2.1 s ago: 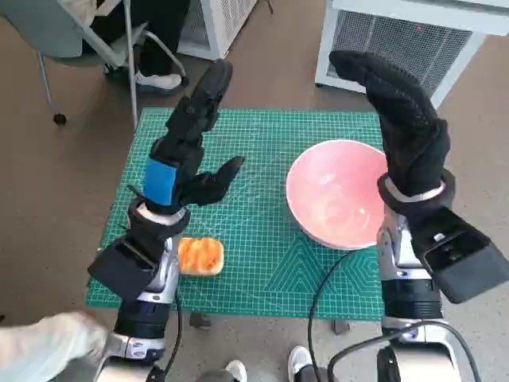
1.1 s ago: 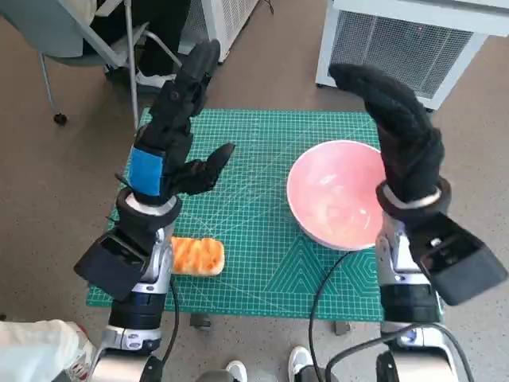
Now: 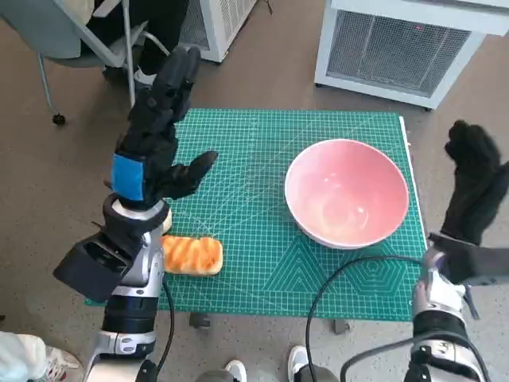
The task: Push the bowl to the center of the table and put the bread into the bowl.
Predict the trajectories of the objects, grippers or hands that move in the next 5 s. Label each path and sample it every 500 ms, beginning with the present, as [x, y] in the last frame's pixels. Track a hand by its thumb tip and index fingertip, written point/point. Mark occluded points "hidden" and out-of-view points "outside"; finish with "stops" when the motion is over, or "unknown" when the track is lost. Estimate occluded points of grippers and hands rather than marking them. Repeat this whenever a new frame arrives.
pink bowl: [347, 194] [332, 192] [317, 190] [302, 188] [287, 186] stops
left robot hand: [216, 154]/[196, 49] [210, 154]/[188, 49] [205, 155]/[181, 49] [201, 157]/[175, 53] [198, 162]/[170, 62] [184, 191]/[168, 96] [169, 234]/[183, 156] [173, 261]/[197, 195] [186, 269]/[209, 212] [189, 271]/[215, 221] [189, 272]/[220, 228]
right robot hand: [507, 165]/[460, 123] [472, 155]/[429, 125] [437, 146]/[399, 128] [409, 134]/[373, 125] [391, 120]/[355, 115] [408, 102]/[359, 83] [447, 78]/[363, 25] [448, 114]/[344, 51] [446, 124]/[339, 60] stops

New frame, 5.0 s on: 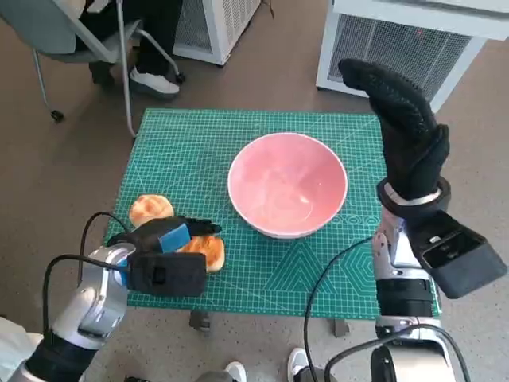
long ridged bread loaf: [190, 255] [189, 261] [193, 209] [250, 162] [287, 166] [295, 180] [293, 188] [286, 198] [294, 195] [296, 190] [297, 188]
left robot hand: [189, 272]/[220, 228] [185, 281]/[219, 244] [189, 233]/[220, 189] [245, 190]/[279, 140] [277, 191]/[317, 147] [272, 202]/[318, 157] [246, 199]/[290, 138] [182, 203]/[213, 127] [139, 215]/[160, 144] [143, 226]/[162, 164] [146, 229]/[168, 179]

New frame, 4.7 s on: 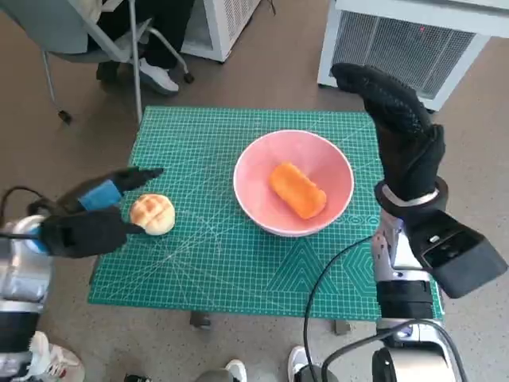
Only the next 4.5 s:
round bread bun: [151, 214] [151, 212] [149, 211] [152, 199] [182, 158] [252, 146] [269, 182] [265, 201] stops
left robot hand: [144, 230]/[163, 170] [147, 228]/[171, 183] [148, 226]/[174, 195] [153, 214]/[175, 188] [187, 178]/[206, 148] [253, 167]/[278, 139] [263, 199]/[302, 169] [272, 204]/[313, 148] [265, 162]/[271, 73] [238, 143]/[225, 46]
right robot hand: [439, 127]/[334, 68] [441, 128]/[335, 67] [444, 130]/[337, 67] [447, 131]/[339, 67] [445, 130]/[338, 67] [445, 130]/[337, 69] [450, 134]/[340, 70] [453, 134]/[343, 68] [459, 129]/[347, 64] [466, 118]/[348, 48]

